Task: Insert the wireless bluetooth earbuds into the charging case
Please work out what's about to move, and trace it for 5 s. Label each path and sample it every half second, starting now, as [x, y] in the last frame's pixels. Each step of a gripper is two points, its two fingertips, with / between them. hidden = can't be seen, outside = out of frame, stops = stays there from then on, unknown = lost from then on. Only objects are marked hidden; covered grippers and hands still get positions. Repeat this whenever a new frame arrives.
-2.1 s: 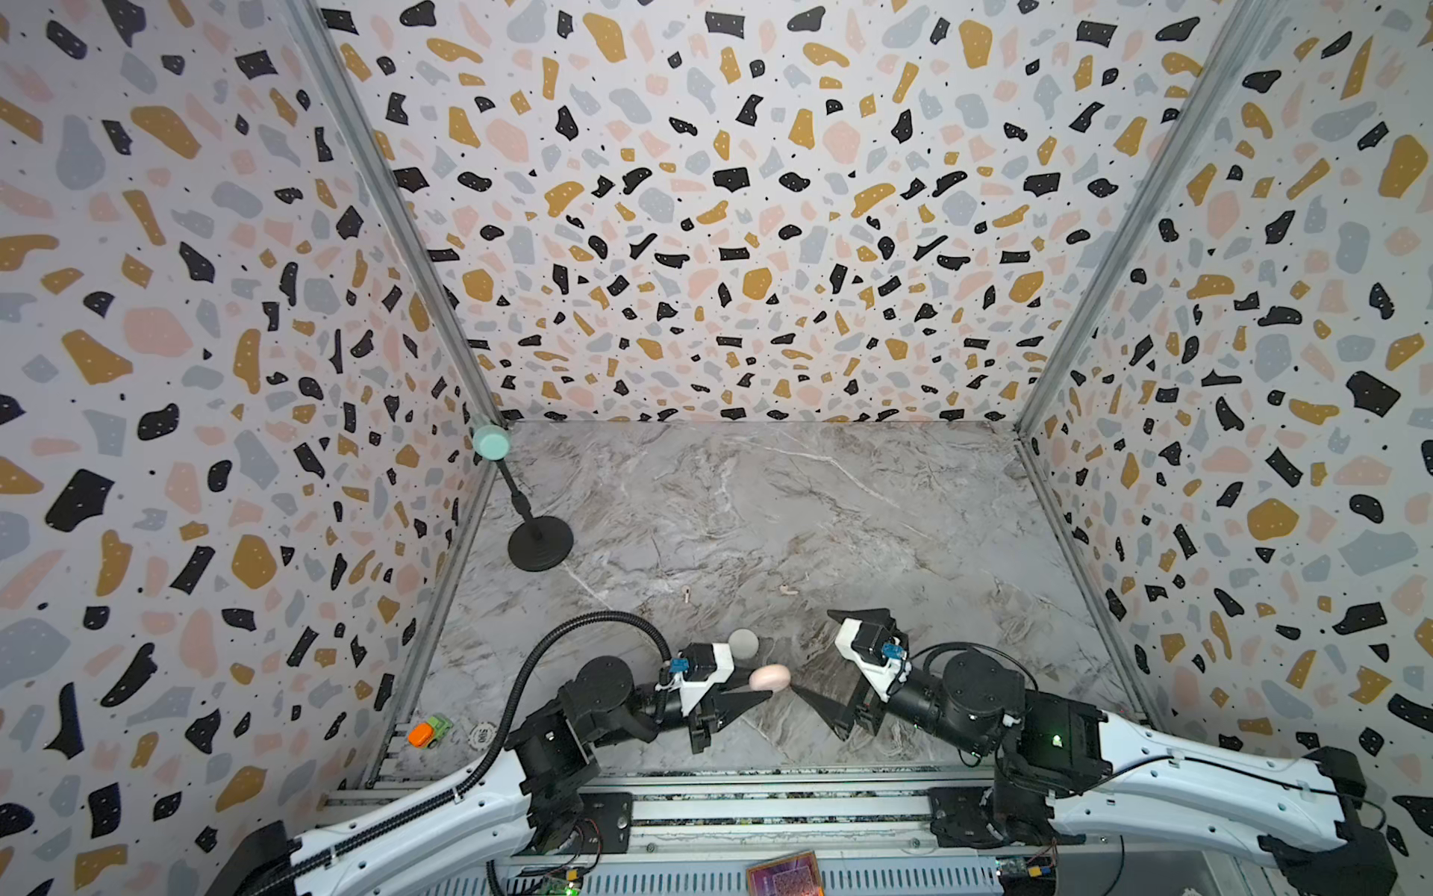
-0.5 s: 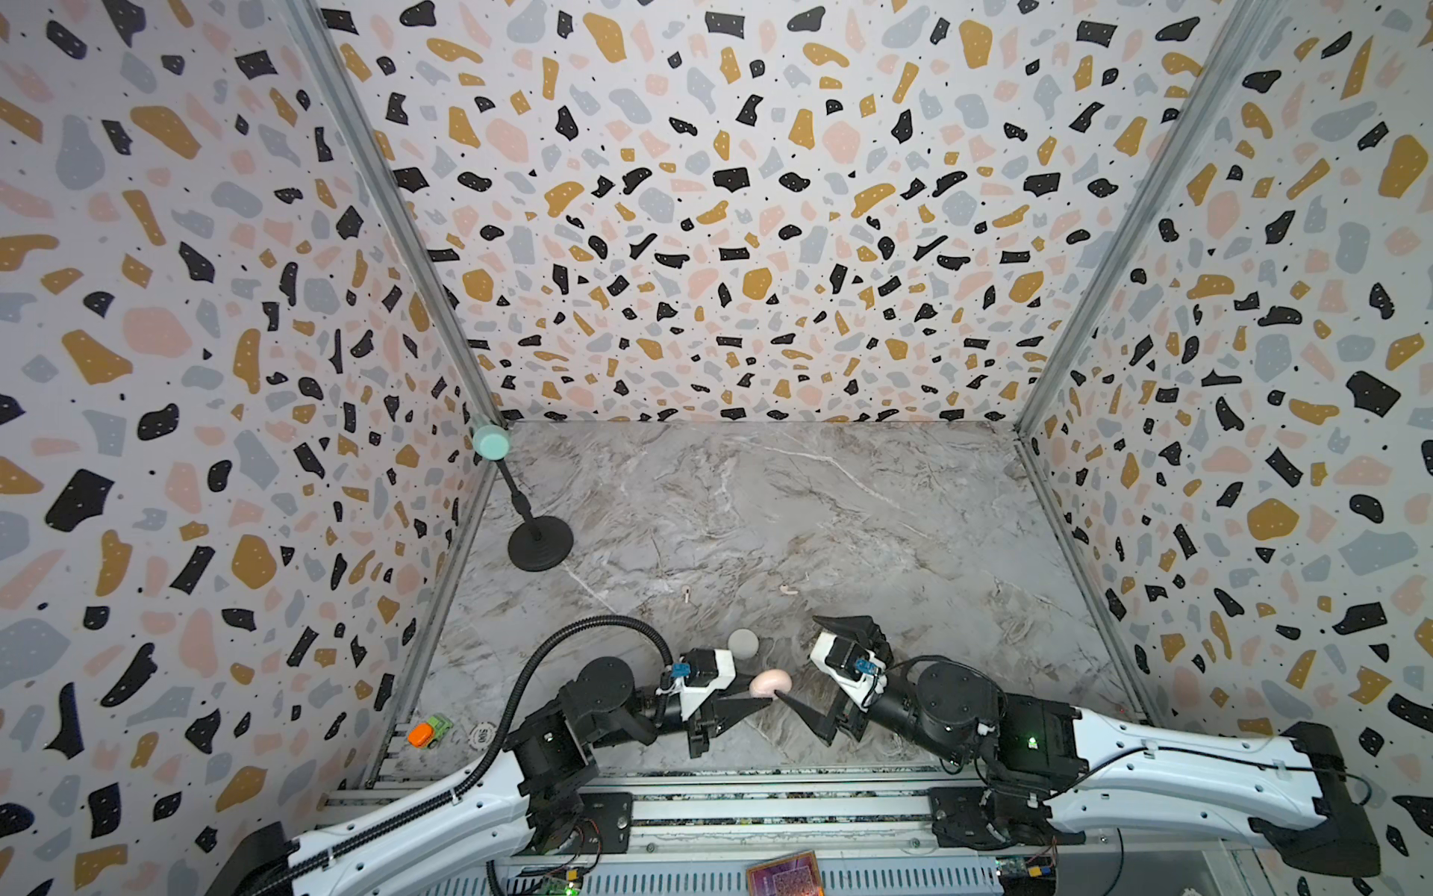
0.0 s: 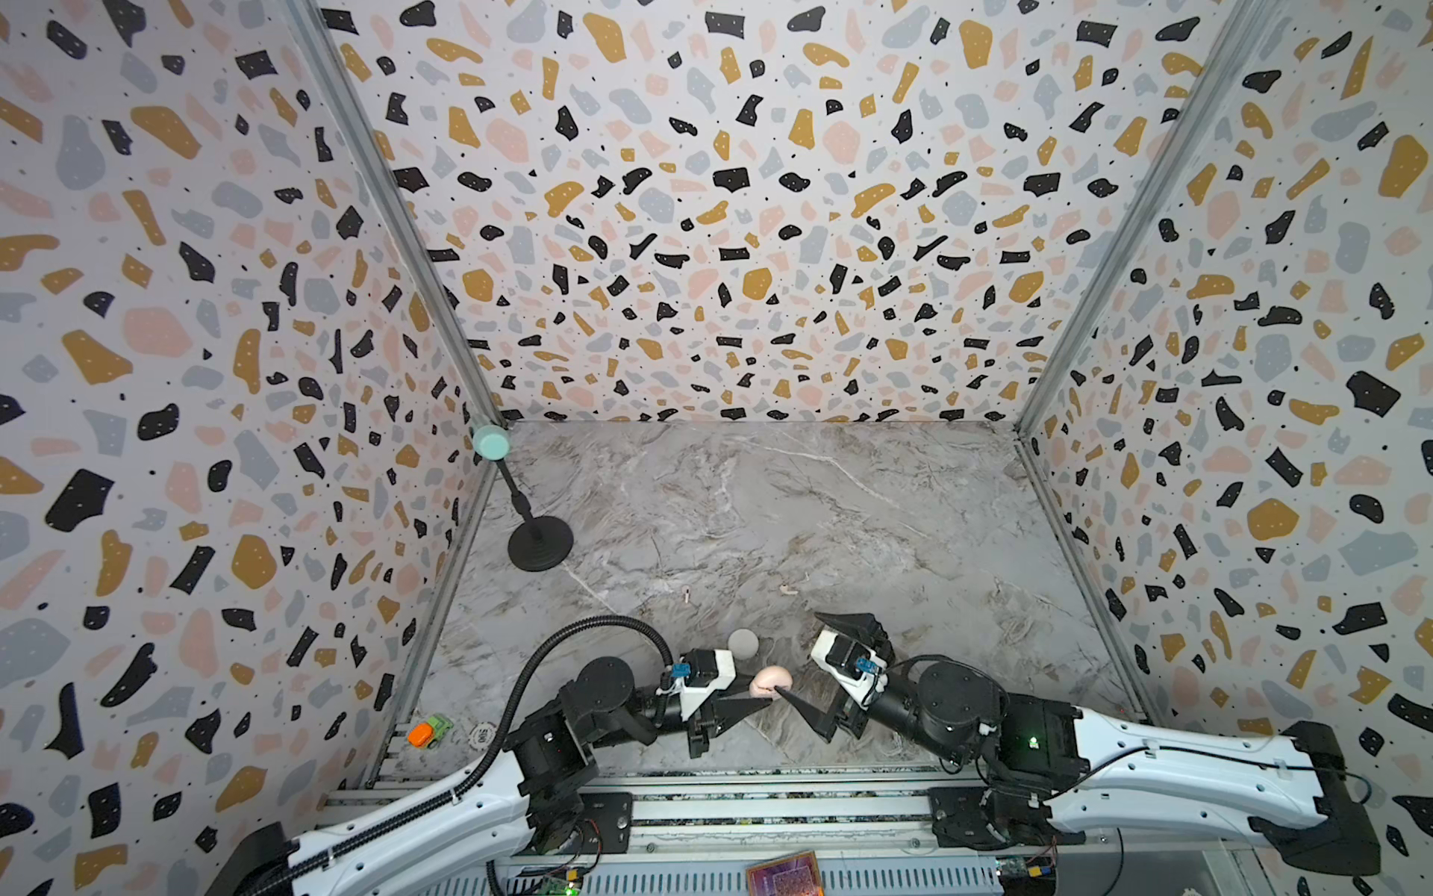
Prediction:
pink charging case: [770, 681] [770, 685] [747, 657] [712, 630] [683, 610] [665, 600] [658, 598] stops
robot's left gripper: [767, 685]/[770, 700] [769, 691]/[771, 706] [741, 652]/[747, 666] [708, 627]/[716, 639] [685, 616]/[695, 627] [666, 604]/[678, 614] [659, 602]/[671, 611] stops
robot's right gripper: [778, 680]/[817, 615] [784, 659]/[829, 599] [818, 593]/[872, 562] [799, 592]/[853, 568] [781, 585]/[823, 564] [750, 565]/[796, 561] [674, 563]/[720, 560] [674, 573]/[707, 573] [670, 577]/[695, 577] stops

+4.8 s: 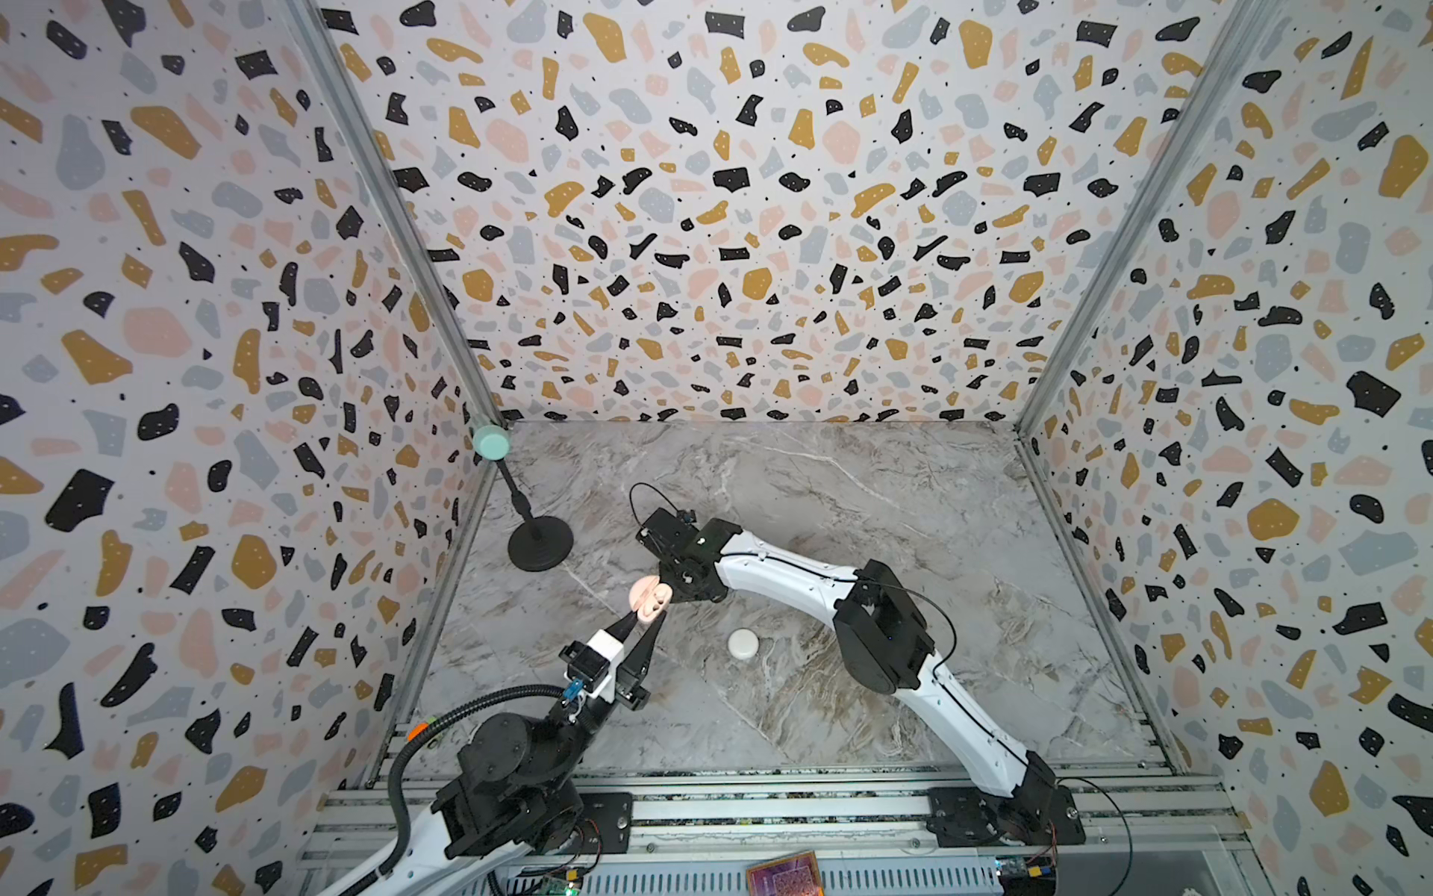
robot's right gripper: [672, 585]/[688, 585] [673, 585]/[685, 585] [676, 586]/[685, 586] [686, 591]/[694, 591] [709, 600]/[716, 599] stops

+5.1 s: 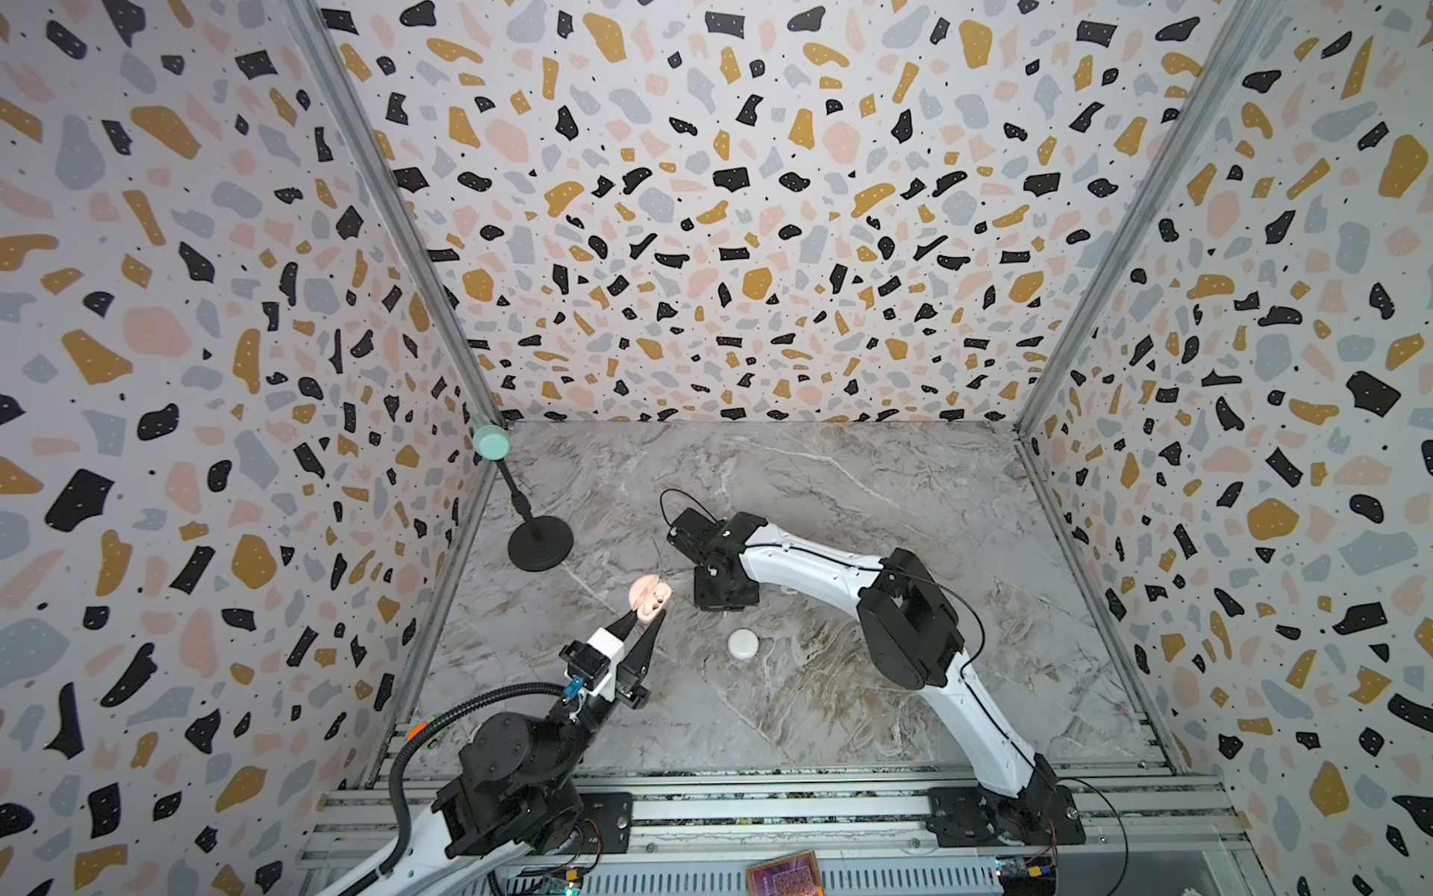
pink charging case: [649, 598] [654, 598] [678, 605] [694, 609] [699, 612] stops
robot's left gripper: [651, 601]/[664, 609] [656, 602]/[668, 611] [679, 610]/[690, 620] [693, 616]/[703, 625] [698, 618]/[708, 628] [702, 621]/[711, 632] stops
robot's right gripper: [713, 604]/[720, 604] [727, 609]/[734, 610] [732, 587]/[740, 587] [734, 575]/[743, 575] [737, 565]/[746, 564] [719, 576]/[728, 574] [708, 591]/[717, 588] [701, 601]/[709, 598] stops

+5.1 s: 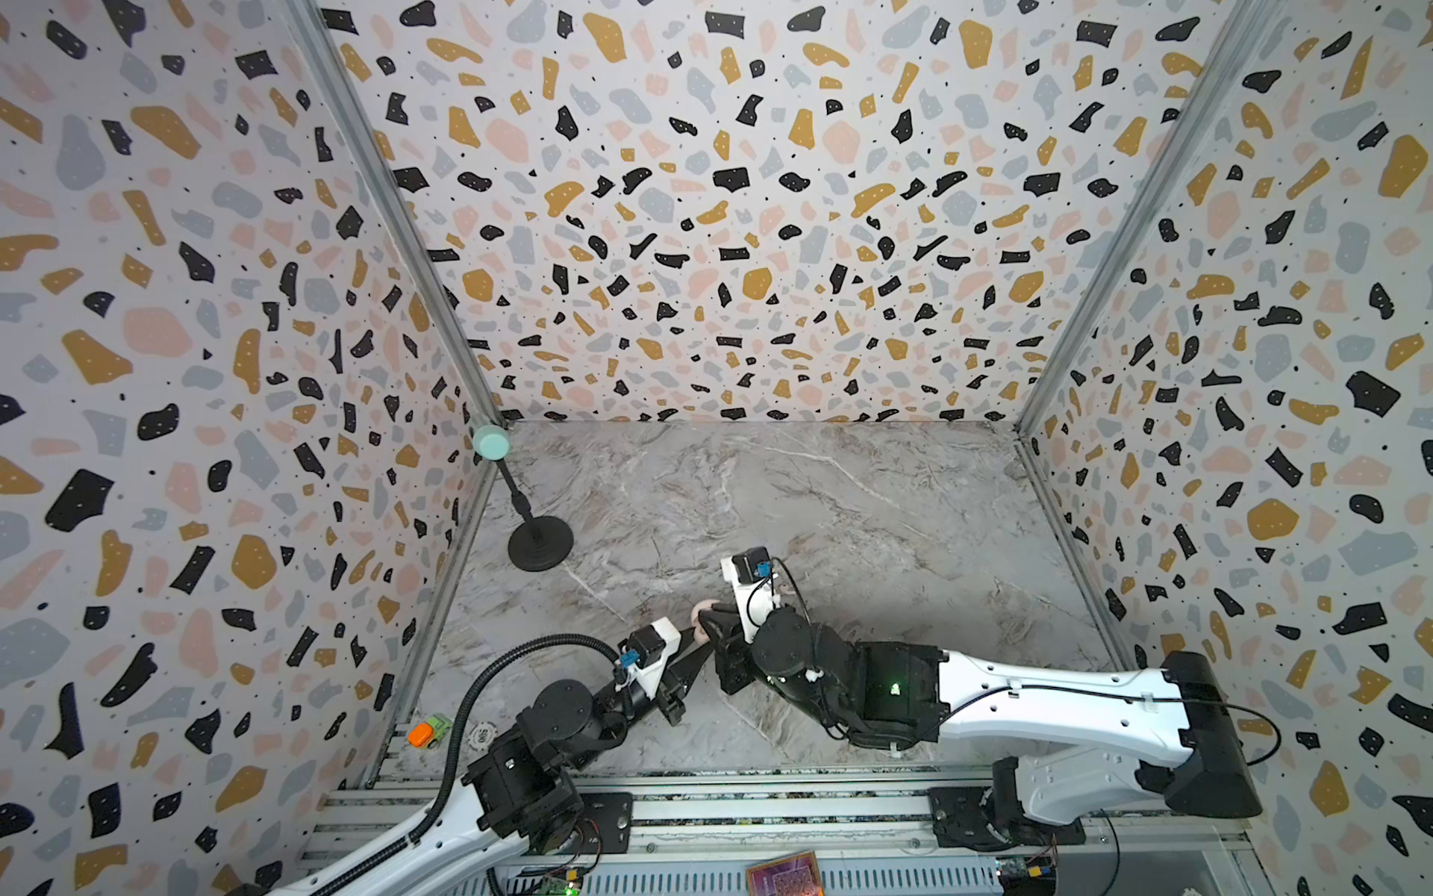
pink charging case: [703, 618] [703, 618] [703, 618] [703, 618] [703, 618] [703, 618] [703, 619] [710, 627] [721, 630] [719, 635] [747, 644]
pink earbud: hidden hidden hidden hidden hidden hidden hidden [710, 638] [719, 639] [719, 643] [746, 651]
robot's left gripper: [708, 626]/[716, 636] [706, 625]/[715, 635] [706, 625]/[715, 635] [706, 626]/[715, 636] [706, 626]/[715, 636] [706, 625]/[715, 635] [706, 625]/[715, 635] [713, 634]/[721, 646] [719, 634]/[727, 647] [718, 639]/[726, 653] [745, 647]/[751, 661]
robot's right gripper: [701, 610]/[710, 607] [700, 612]/[708, 608] [699, 612]/[708, 608] [698, 613]/[706, 609] [698, 613]/[706, 609] [693, 619]/[706, 613] [689, 622]/[709, 612] [705, 614]/[733, 599] [754, 603]/[791, 587] [799, 580]/[851, 572] [806, 586]/[858, 578]

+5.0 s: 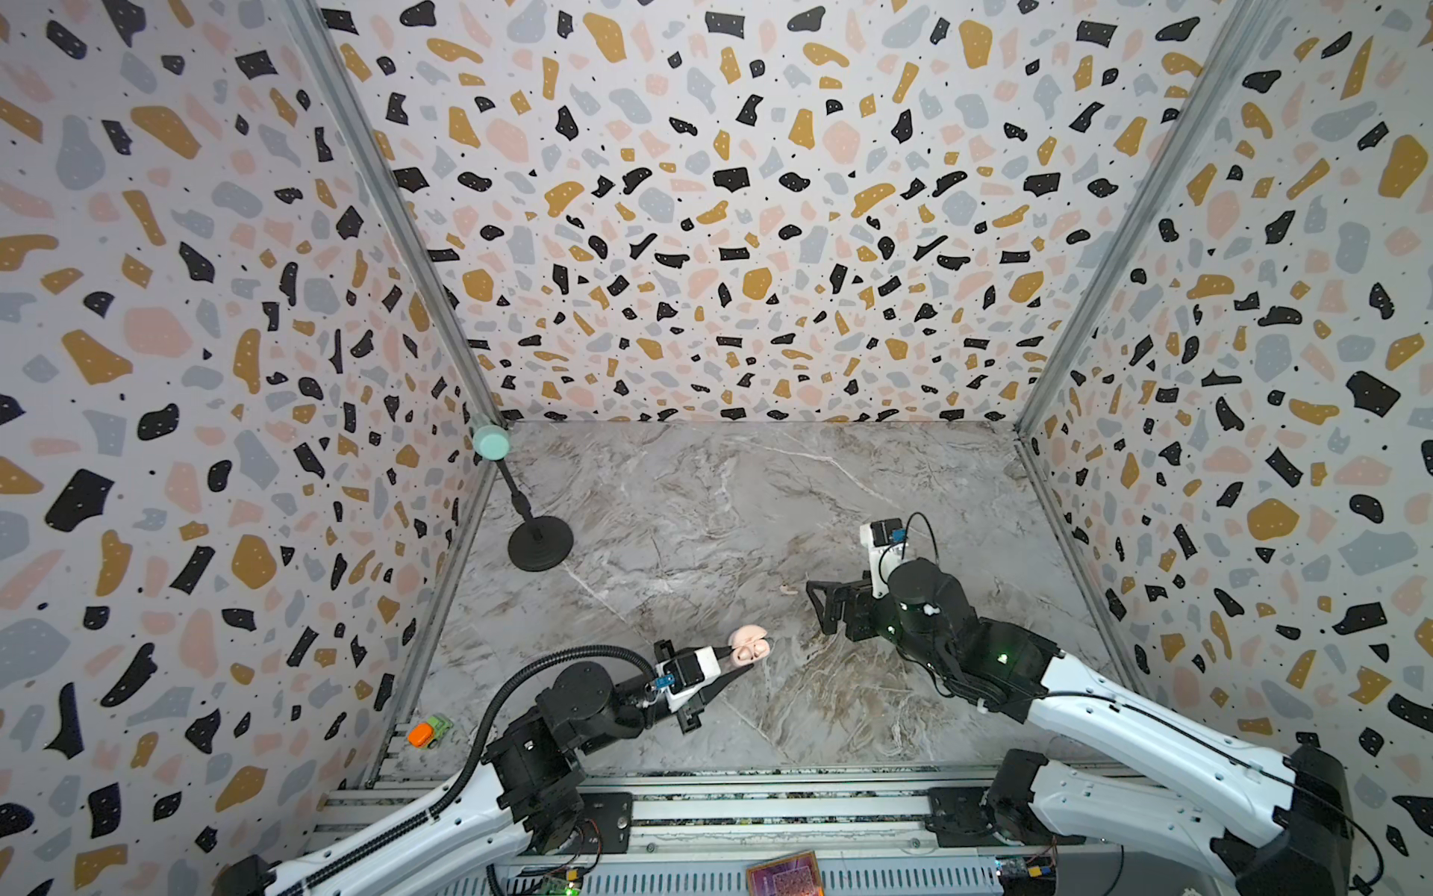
pink charging case: [748, 645] [728, 627] [714, 616] stops
pink earbud: [748, 652] [725, 636] [714, 625] stops
robot's left gripper: [745, 648]/[751, 661] [723, 629]/[731, 641] [711, 619]/[721, 631] stops
robot's right gripper: [809, 584]/[860, 577] [782, 594]/[833, 578] [779, 593]/[823, 578] [764, 592]/[801, 578] [757, 589]/[793, 576] [755, 590]/[790, 578] [759, 595]/[790, 585] [757, 602]/[786, 593] [751, 616]/[778, 608] [763, 581]/[784, 581] [770, 582]/[786, 584]

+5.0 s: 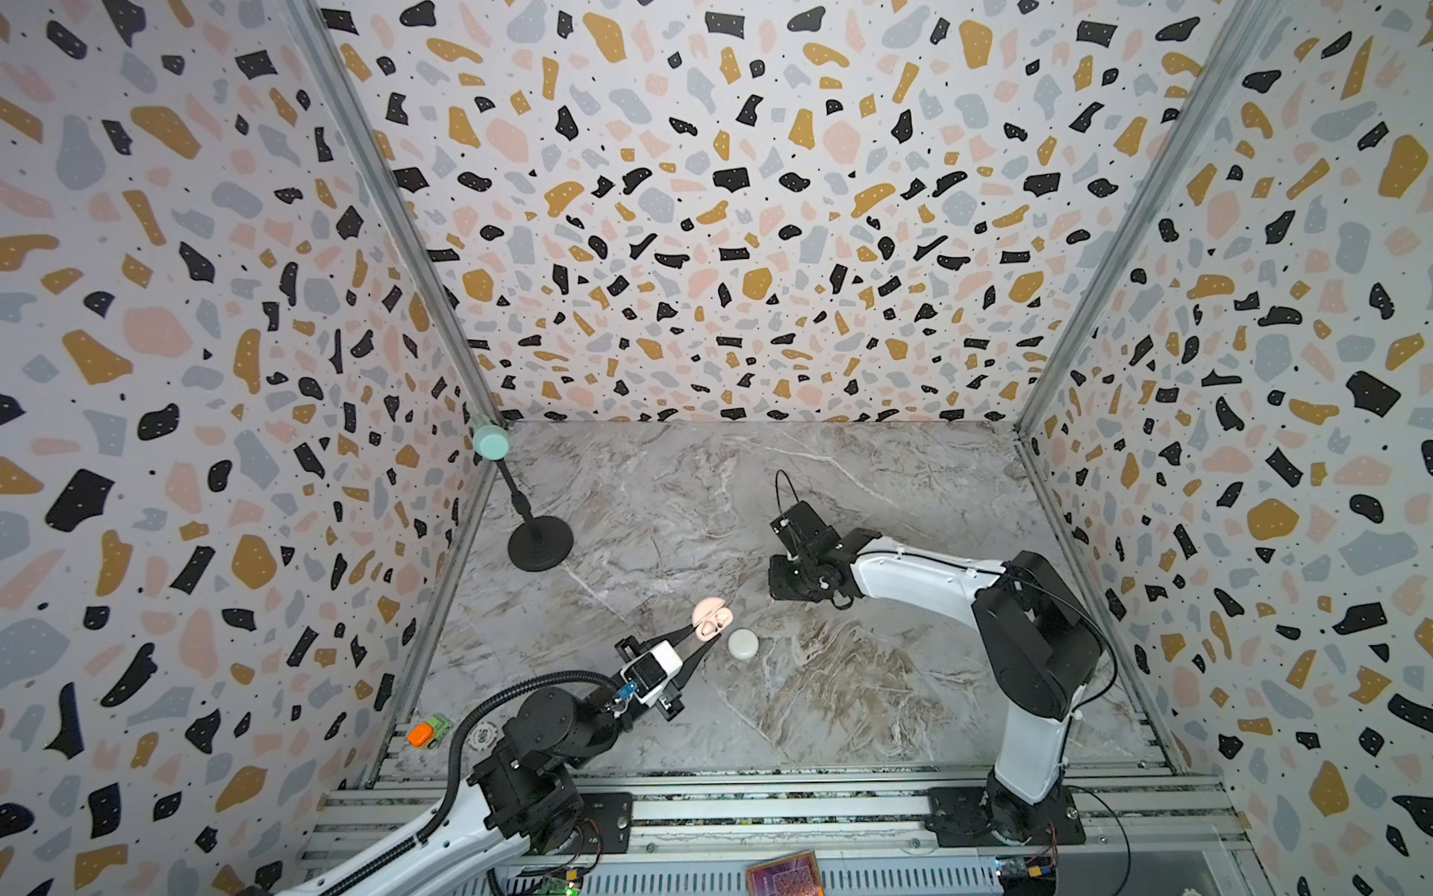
robot's right gripper: [770, 582]/[786, 584] [774, 581]/[786, 582] [777, 584]/[785, 585] [777, 582]/[783, 583] [782, 585]/[786, 586] [787, 587]/[791, 588] [790, 588]/[794, 589] [795, 591]/[799, 592] [798, 593]/[802, 594] [802, 596]/[807, 597] [803, 596]/[817, 601]

